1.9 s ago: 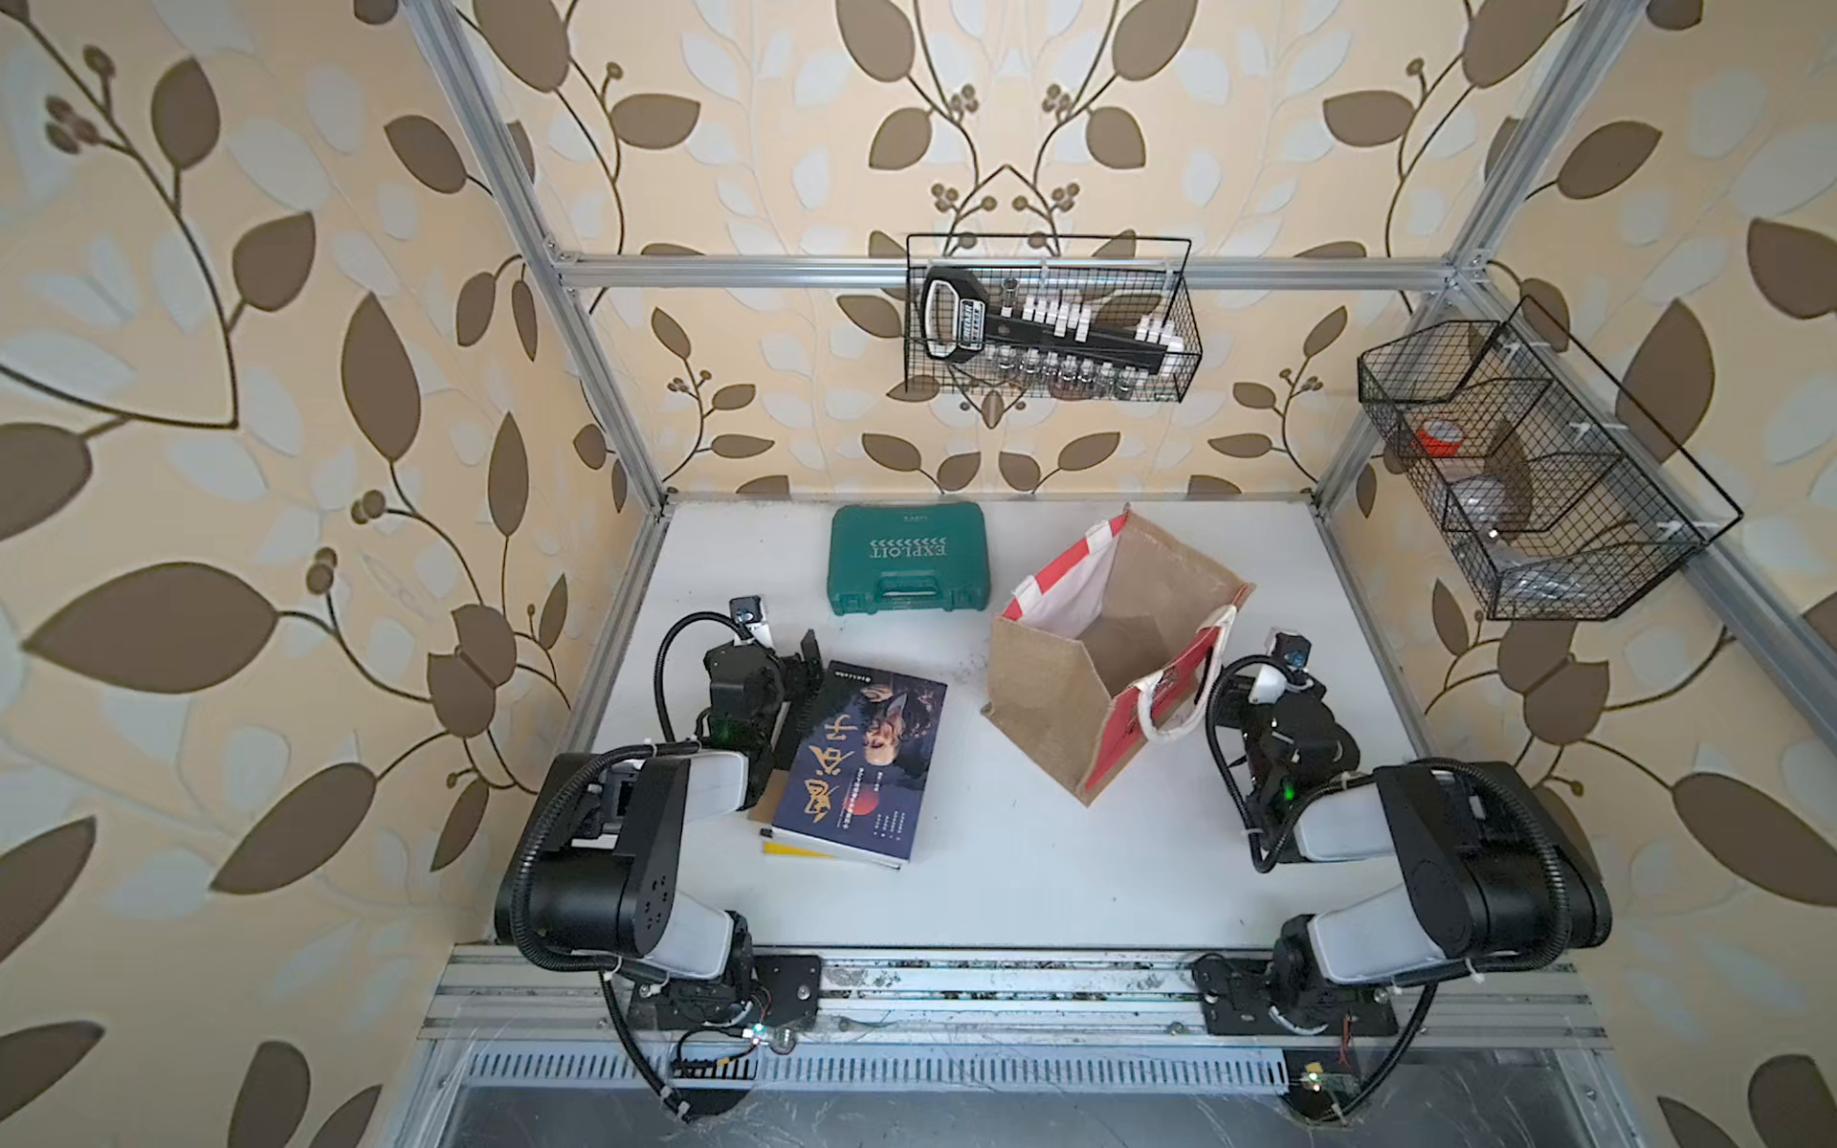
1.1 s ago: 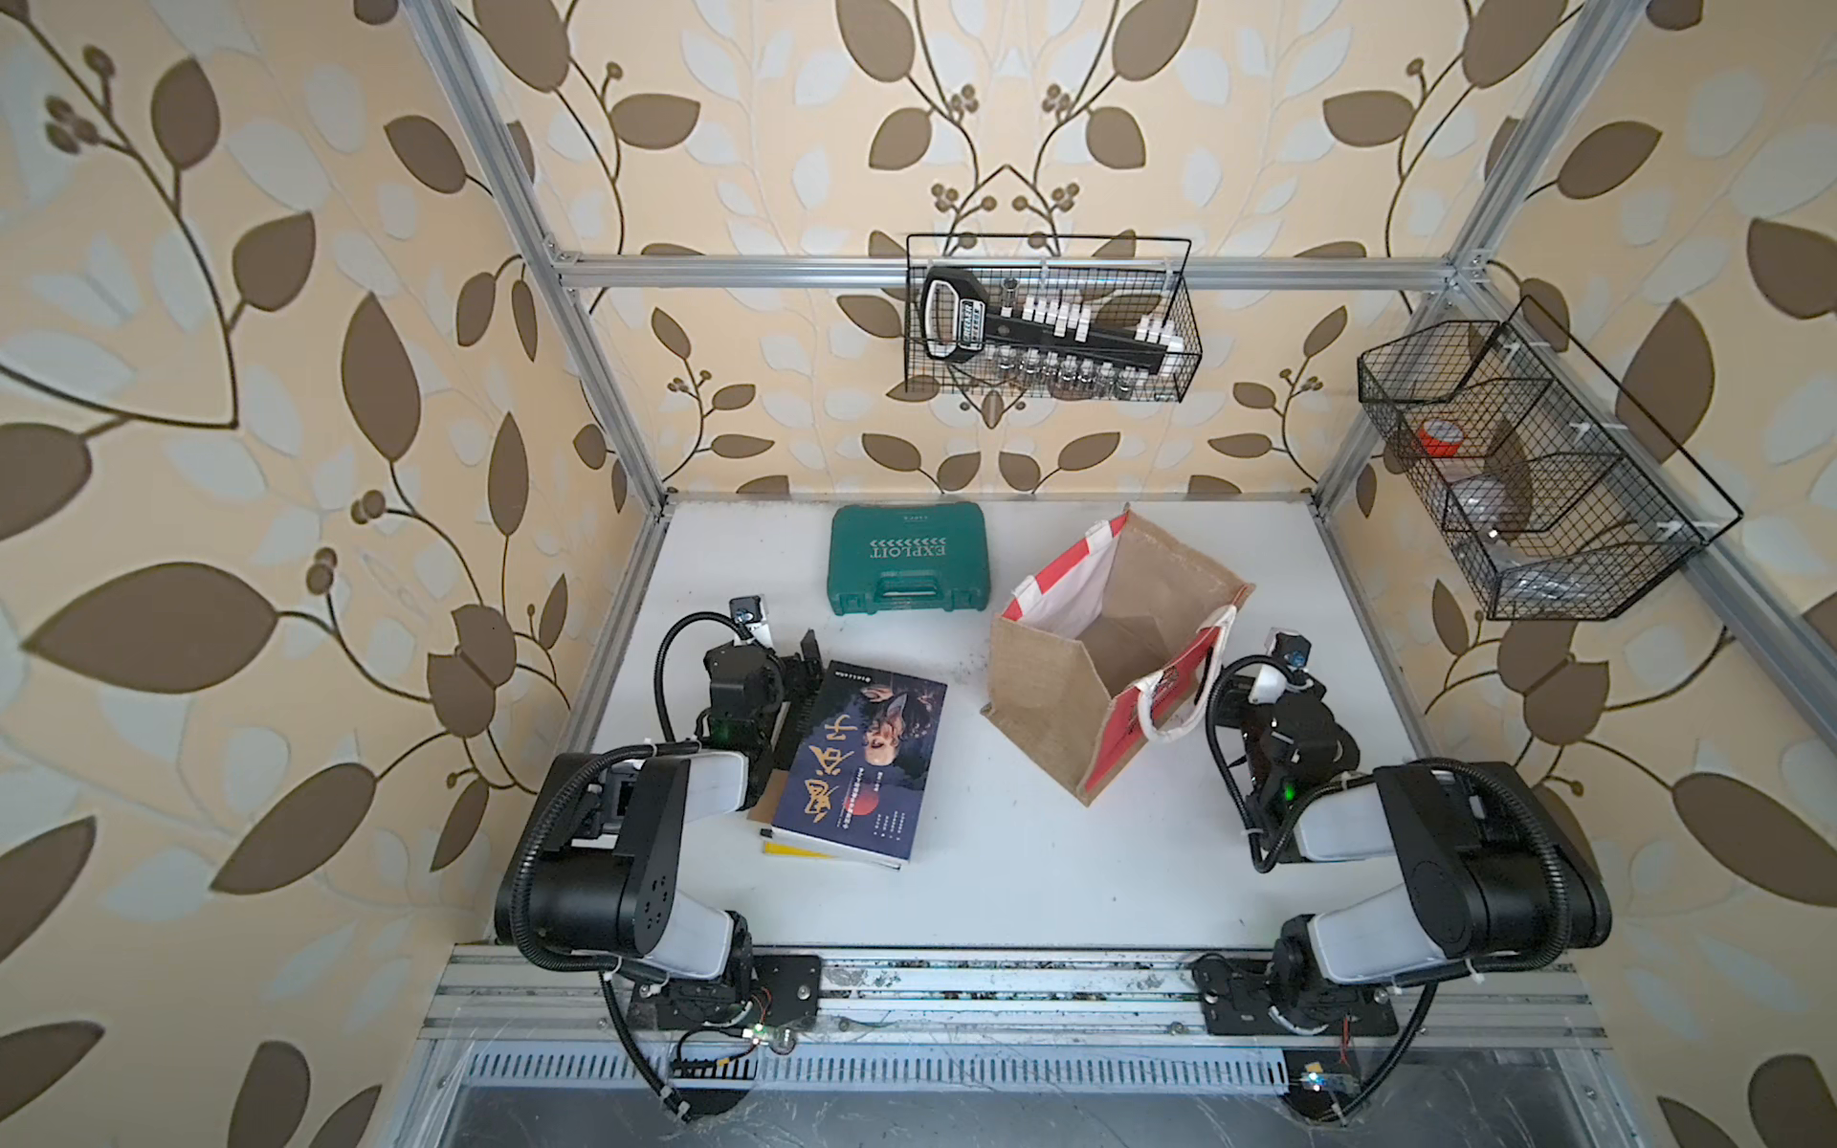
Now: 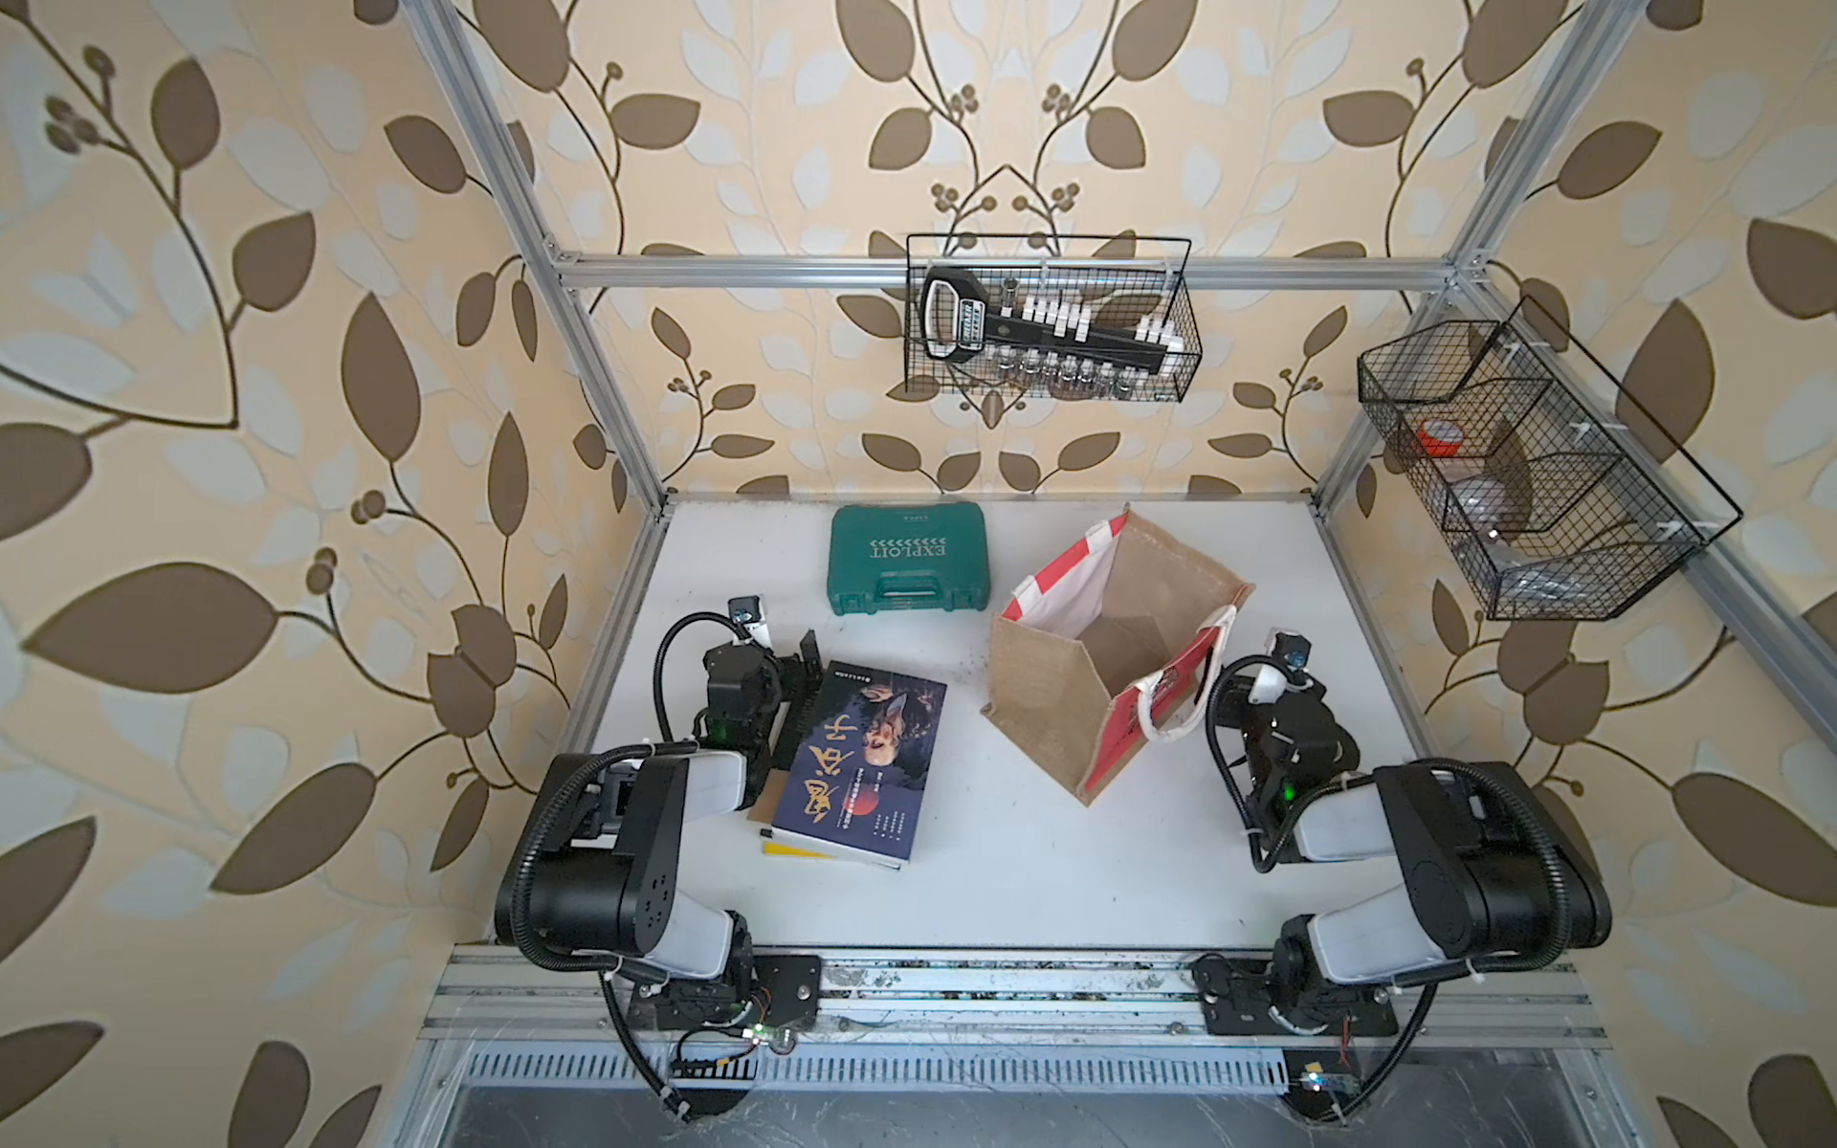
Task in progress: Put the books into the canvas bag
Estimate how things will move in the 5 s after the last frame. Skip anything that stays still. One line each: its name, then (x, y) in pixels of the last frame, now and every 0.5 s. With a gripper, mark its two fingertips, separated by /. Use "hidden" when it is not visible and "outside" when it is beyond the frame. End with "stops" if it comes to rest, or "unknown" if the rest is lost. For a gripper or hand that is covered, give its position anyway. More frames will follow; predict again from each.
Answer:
red and tan canvas bag: (1114, 651) (1113, 651) (1111, 650) (1108, 649) (1106, 642) (1105, 640) (1105, 640) (1103, 640) (1097, 643) (1111, 641) (1103, 603)
robot's left gripper: (744, 643)/(812, 637) (738, 642)/(806, 633) (688, 563)/(762, 540) (721, 647)/(795, 617) (752, 677)/(822, 646) (762, 688)/(831, 661) (831, 670)/(893, 657) (820, 677)/(884, 669) stops
robot's right gripper: (1211, 652)/(1284, 663) (1209, 653)/(1282, 663) (1209, 653)/(1282, 663) (1199, 650)/(1270, 654) (1242, 589)/(1315, 615) (1253, 578)/(1337, 603) (1202, 588)/(1280, 597) (1167, 530)/(1235, 534) (1144, 541)/(1187, 535) (1193, 557)/(1196, 557) (1215, 566)/(1218, 567)

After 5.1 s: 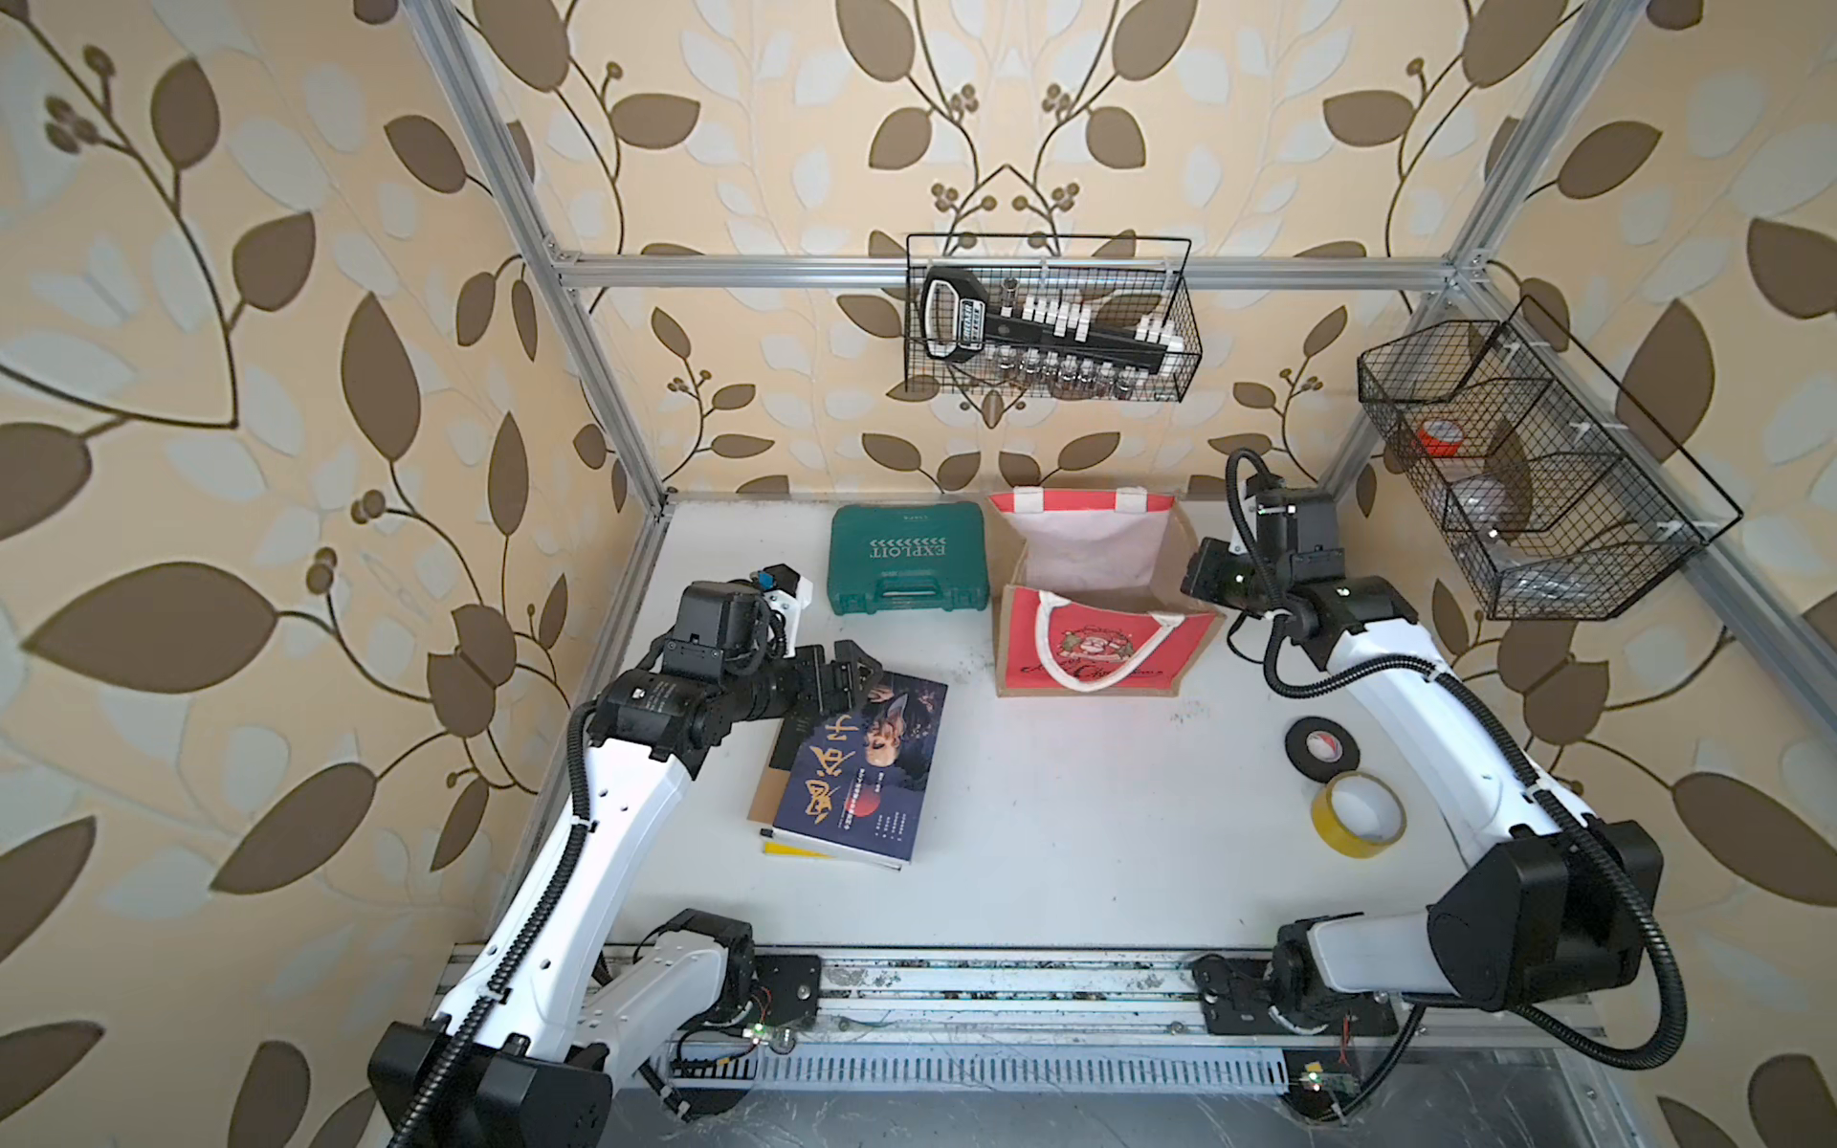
dark book with portrait cover: (861, 761) (861, 761) (862, 761) (864, 761) (870, 764) (872, 764) (867, 755) (881, 746) (927, 672) (947, 626) (936, 620)
robot's left gripper: (813, 679)/(880, 672) (790, 691)/(861, 676) (788, 710)/(859, 695) (808, 736)/(874, 710) (824, 732)/(886, 706) (827, 732)/(888, 707) (827, 738)/(886, 711) (825, 733)/(883, 706) (818, 676)/(879, 663) (882, 662)/(920, 659) (899, 665)/(915, 665)
robot's right gripper: (1194, 564)/(1197, 565) (1177, 533)/(1242, 544) (1001, 671)/(1059, 637) (929, 802)/(983, 767) (919, 786)/(966, 763) (901, 776)/(940, 755) (900, 739)/(919, 729) (909, 720)/(914, 717) (956, 655)/(960, 653) (989, 609)/(991, 607) (980, 601)/(980, 599)

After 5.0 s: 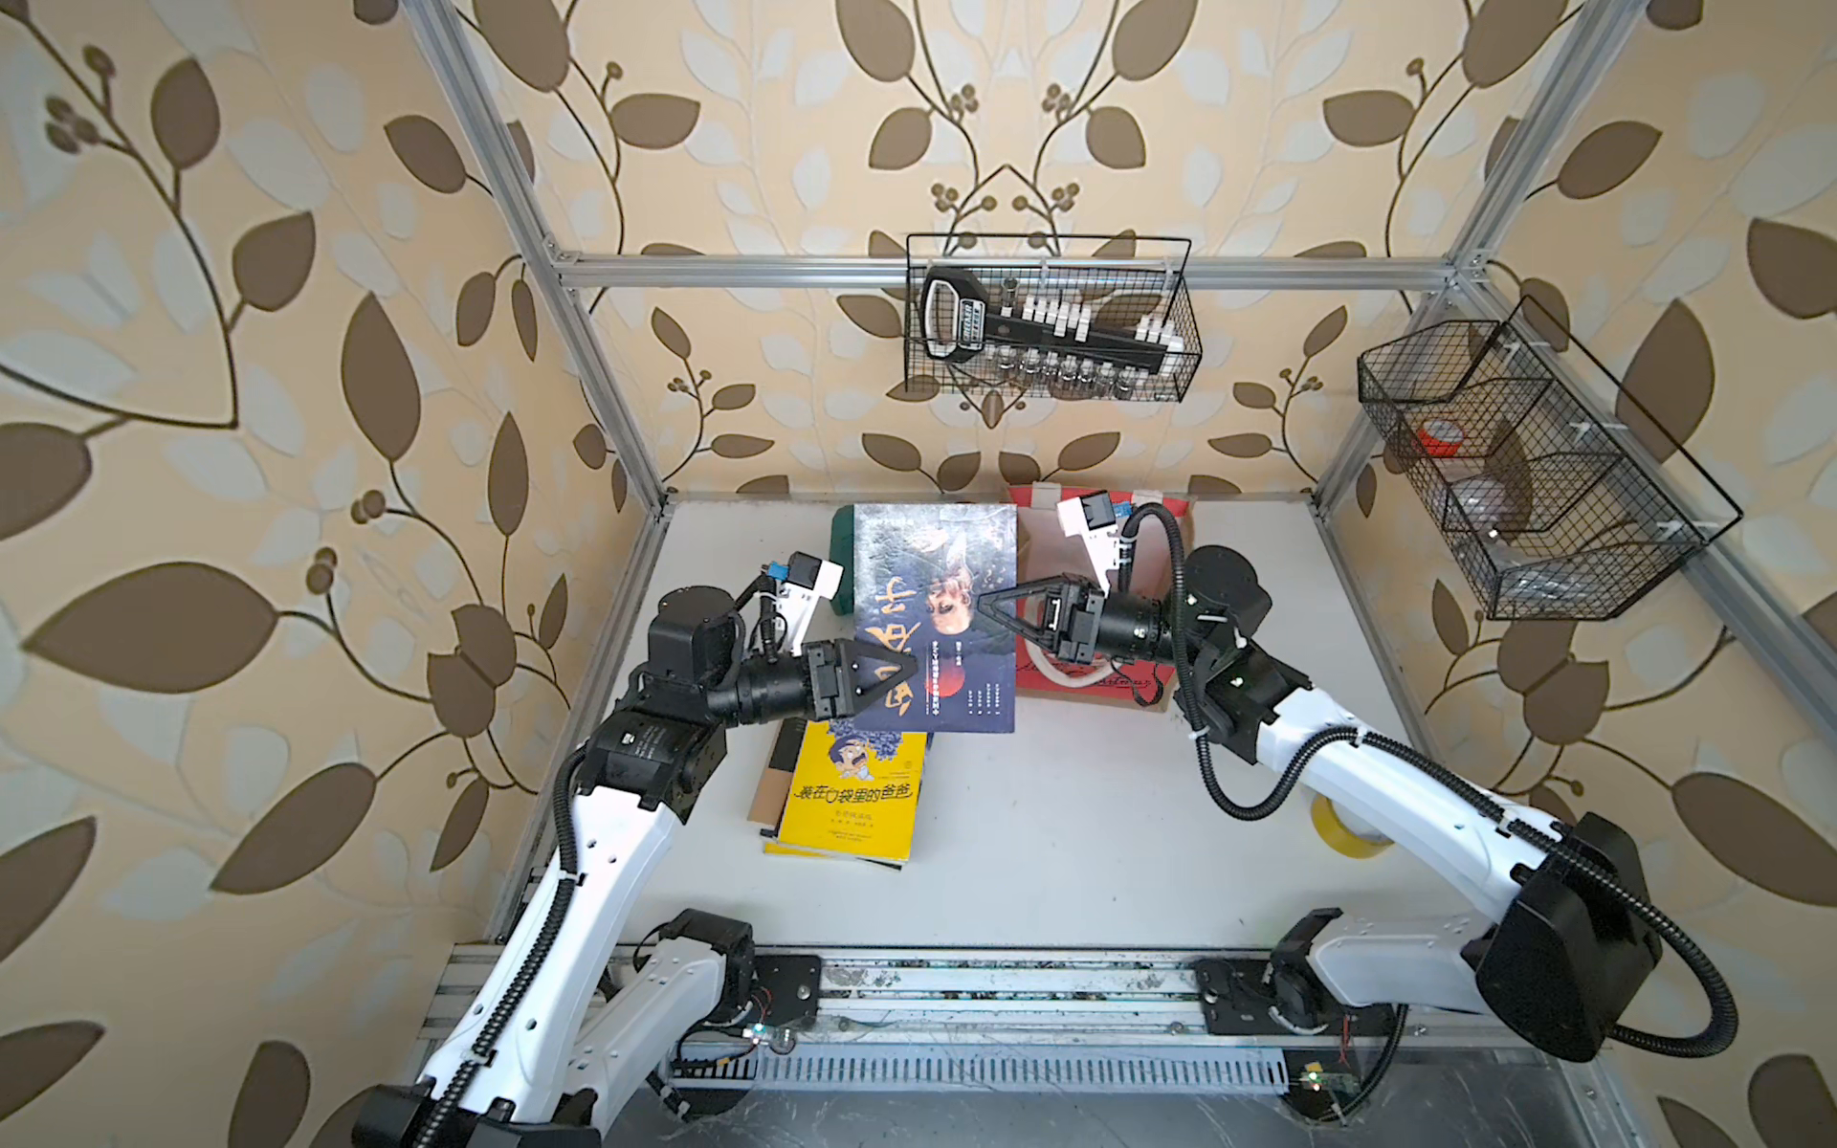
dark book with portrait cover: (936, 620) (927, 637) (948, 664) (976, 713) (975, 691) (956, 686) (939, 663) (932, 700) (911, 738) (881, 752) (886, 671)
blue book with yellow label: hidden hidden hidden (961, 699) (957, 677) (939, 669) (924, 651) (916, 684) (889, 730) (876, 749) (885, 744)
robot's left gripper: (899, 665)/(915, 665) (898, 680)/(905, 679) (908, 687)/(912, 689) (919, 711)/(918, 719) (915, 668)/(916, 663) (896, 668)/(900, 665) (892, 651)/(896, 648) (892, 669)/(896, 667) (860, 731)/(869, 726) (795, 763)/(842, 729) (755, 717)/(823, 678)
robot's right gripper: (980, 601)/(980, 599) (980, 611)/(989, 601) (1050, 608)/(1060, 578) (1060, 632)/(1057, 593) (1070, 633)/(1082, 605) (1072, 633)/(1089, 614) (1079, 640)/(1088, 621) (1021, 662)/(1025, 653) (970, 680)/(973, 679) (929, 692)/(933, 690) (903, 626)/(907, 623)

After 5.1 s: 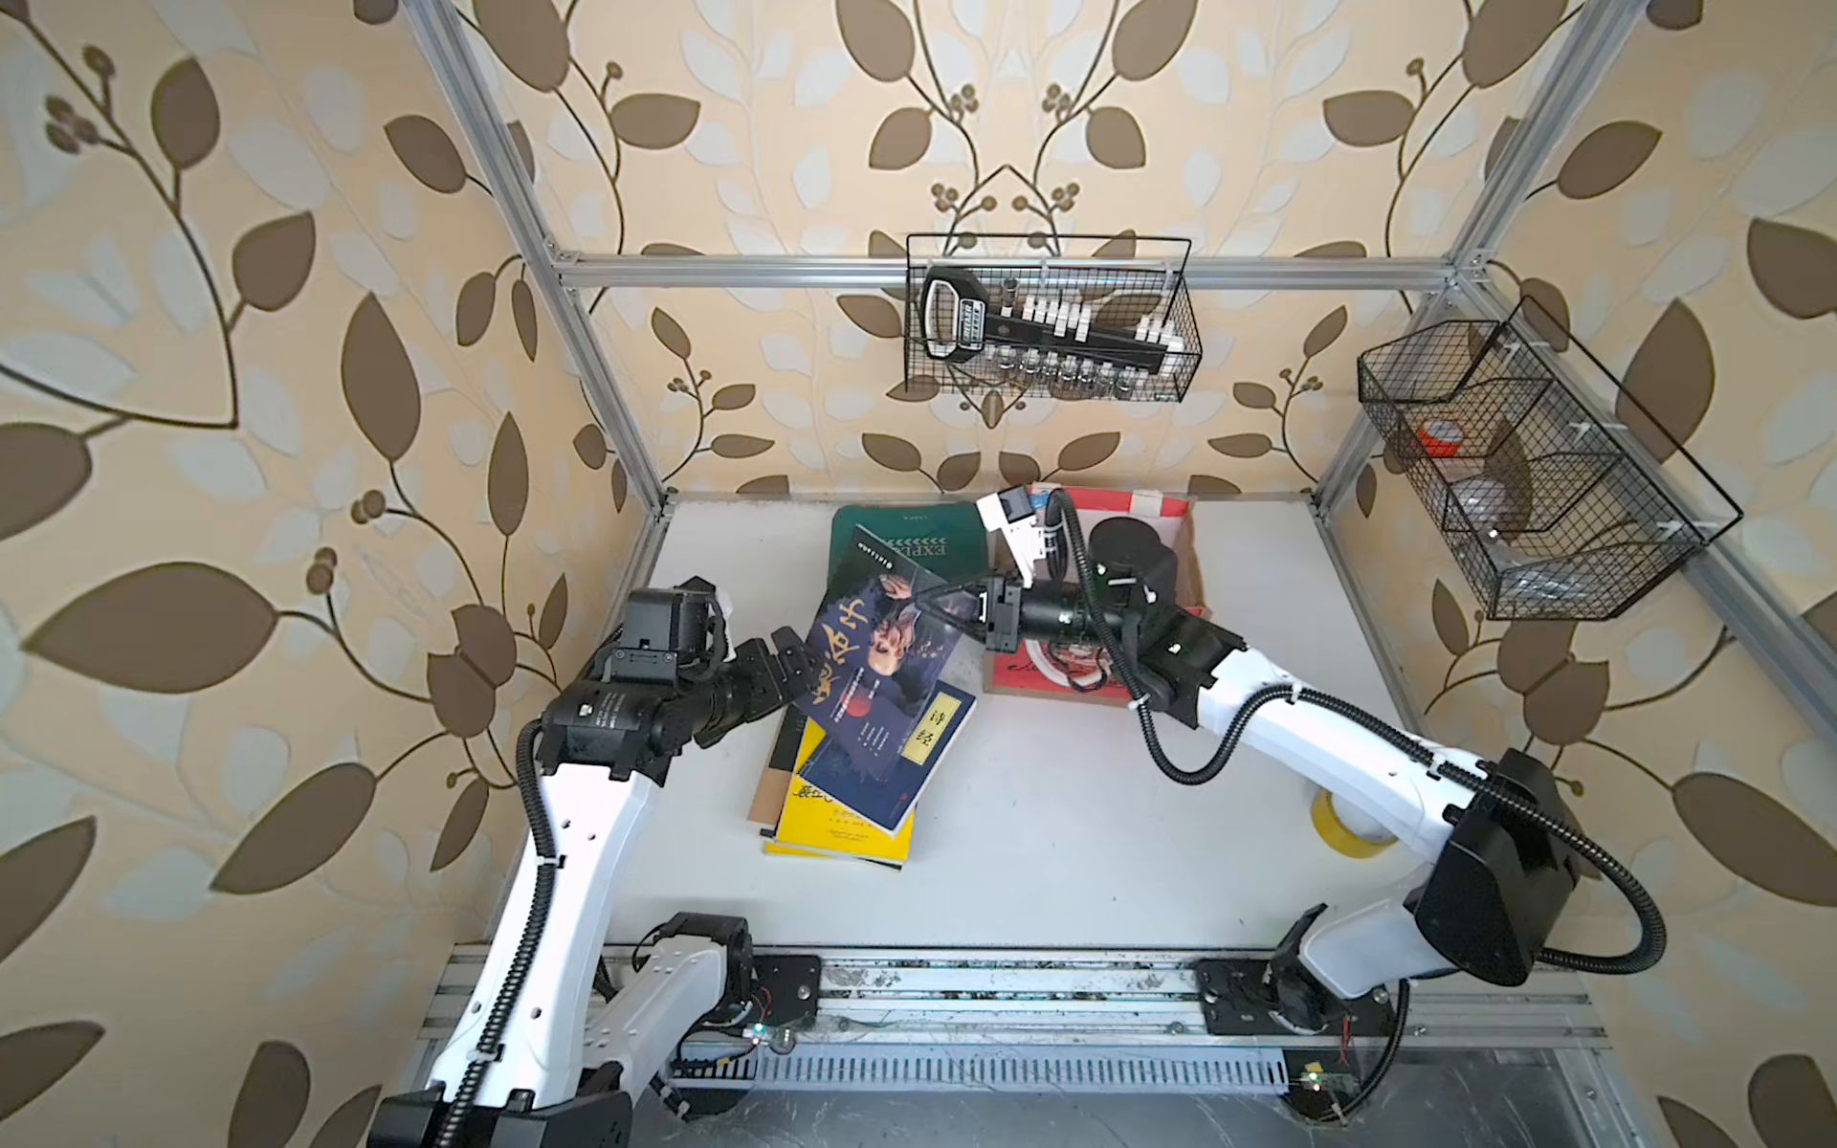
dark book with portrait cover: (887, 654) (1033, 525) (1128, 501) (1161, 533) (1168, 562) (1159, 577) stops
robot's left gripper: (751, 701)/(820, 663) (809, 656)/(866, 628) (832, 651)/(885, 630) (836, 660)/(889, 641) (836, 662)/(889, 643) (836, 662)/(889, 643) (836, 662)/(889, 643) (836, 662)/(889, 643) (837, 683)/(890, 661) (834, 724)/(887, 692) (834, 722)/(886, 687)
robot's right gripper: (918, 599)/(921, 597) (1102, 466)/(1107, 466) (1195, 474)/(1204, 474) (1207, 508)/(1217, 508) (1189, 547)/(1199, 547) (1183, 561)/(1193, 562) (1173, 550)/(1205, 555) (1140, 513)/(1191, 513) (1019, 596)/(1084, 571) (948, 751)/(997, 732) (929, 738)/(979, 740)

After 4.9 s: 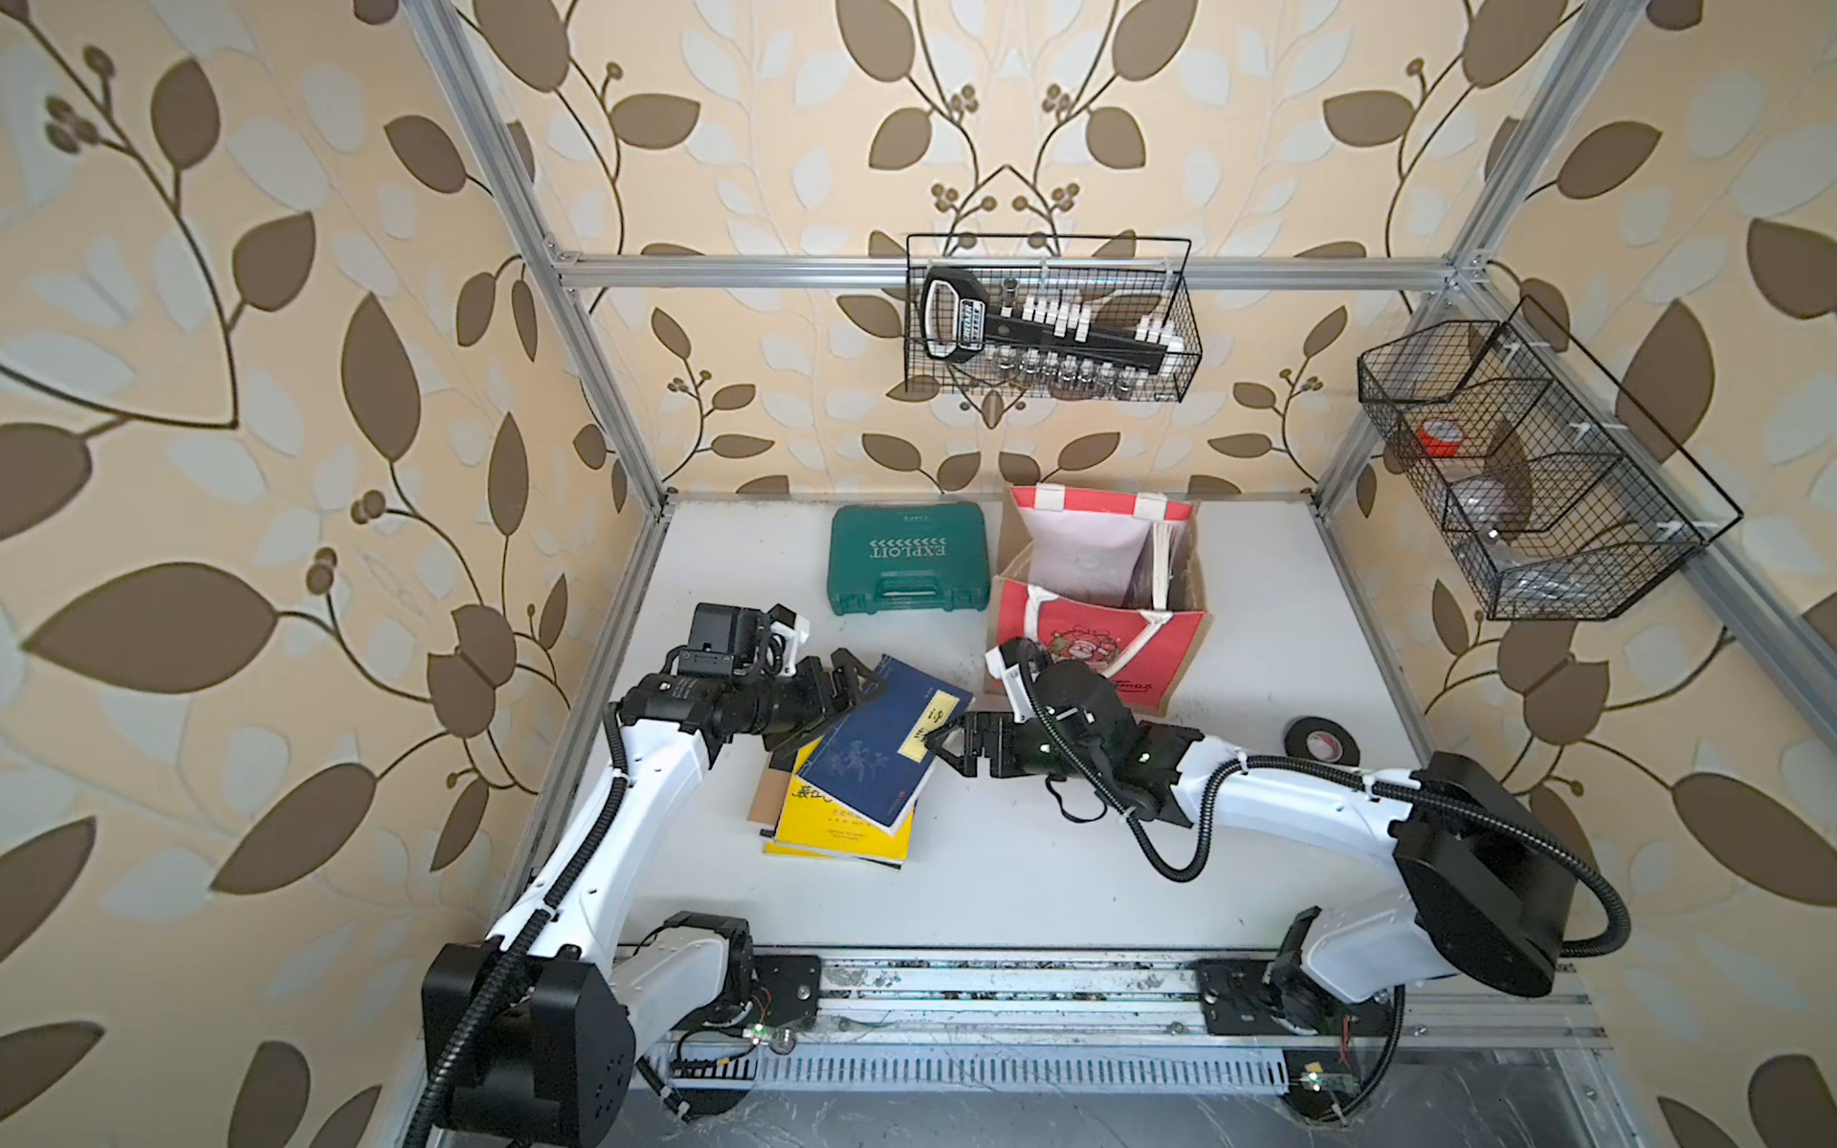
blue book with yellow label: (884, 743) (880, 745) (889, 731) (918, 691) (968, 663) (972, 661) (983, 671) (995, 684) (1002, 686) (1004, 673) (1103, 544)
robot's left gripper: (834, 723)/(886, 688) (832, 725)/(884, 690) (832, 725)/(884, 690) (847, 715)/(894, 685) (885, 685)/(916, 665) (892, 683)/(928, 662) (922, 677)/(925, 676) (925, 695)/(926, 696) (940, 712)/(940, 712) (941, 705)/(942, 707) (916, 688)/(946, 690)
robot's right gripper: (929, 740)/(978, 739) (923, 719)/(963, 723) (932, 702)/(935, 702) (958, 660)/(960, 659) (1027, 628)/(1029, 628) (1031, 625)/(1033, 625) (1044, 612)/(1045, 612) (1089, 610)/(1101, 601) (1092, 685)/(1083, 649) (1073, 665)/(1073, 662) (1154, 530)/(1156, 530)

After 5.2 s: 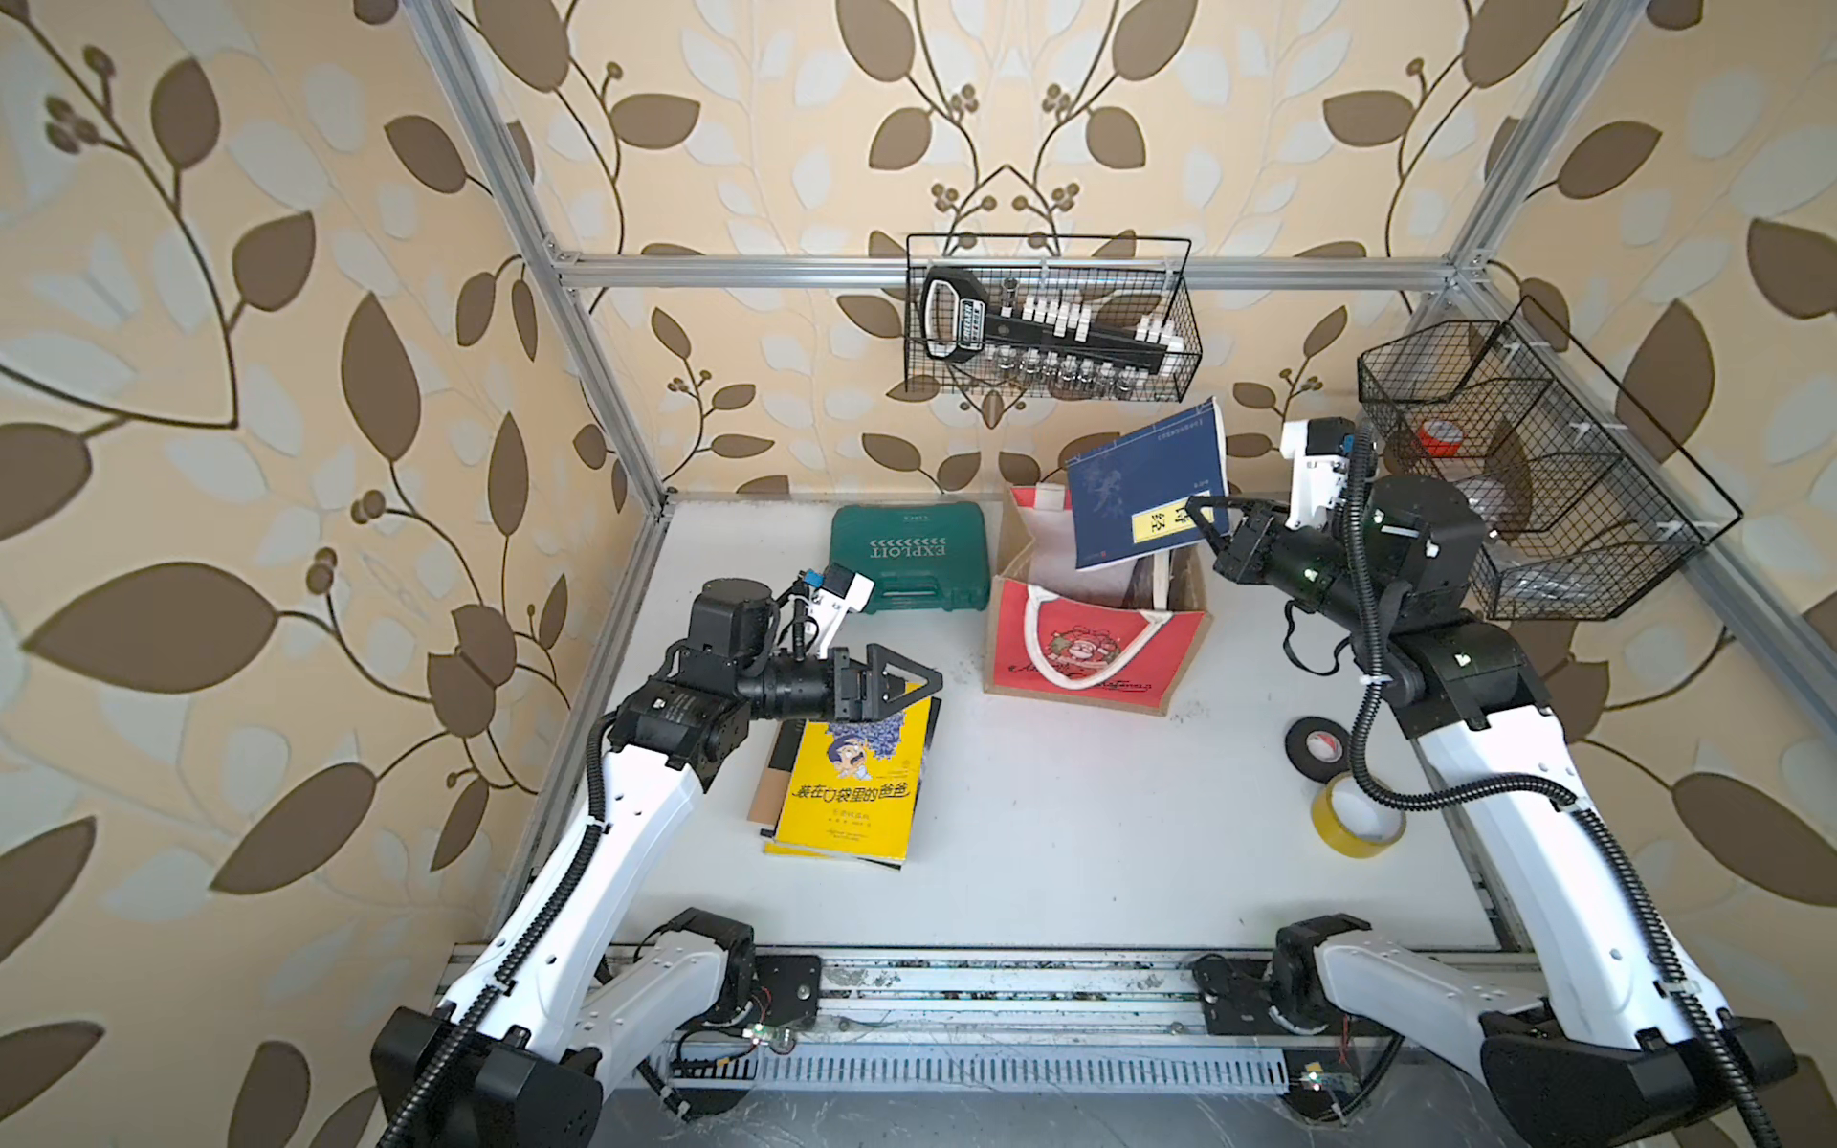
blue book with yellow label: (1148, 485) (1160, 522) (1146, 545) (1141, 558) (1143, 572) stops
robot's left gripper: (906, 685)/(940, 681) (903, 687)/(939, 682) (903, 687)/(939, 682) (902, 687)/(939, 682) (902, 689)/(938, 684) (901, 689)/(938, 684) (896, 687)/(937, 678) (842, 695)/(899, 673) (801, 731)/(857, 692) (820, 735)/(871, 696) (797, 735)/(854, 696)
robot's right gripper: (1190, 504)/(1193, 504) (1192, 529)/(1196, 530) (1178, 549)/(1182, 550) (1162, 565)/(1166, 566) (1147, 568)/(1160, 570) (1135, 560)/(1168, 565) (1114, 542)/(1185, 543) (1020, 657)/(1077, 623) (928, 766)/(976, 736) (910, 757)/(958, 741) (909, 750)/(955, 739)

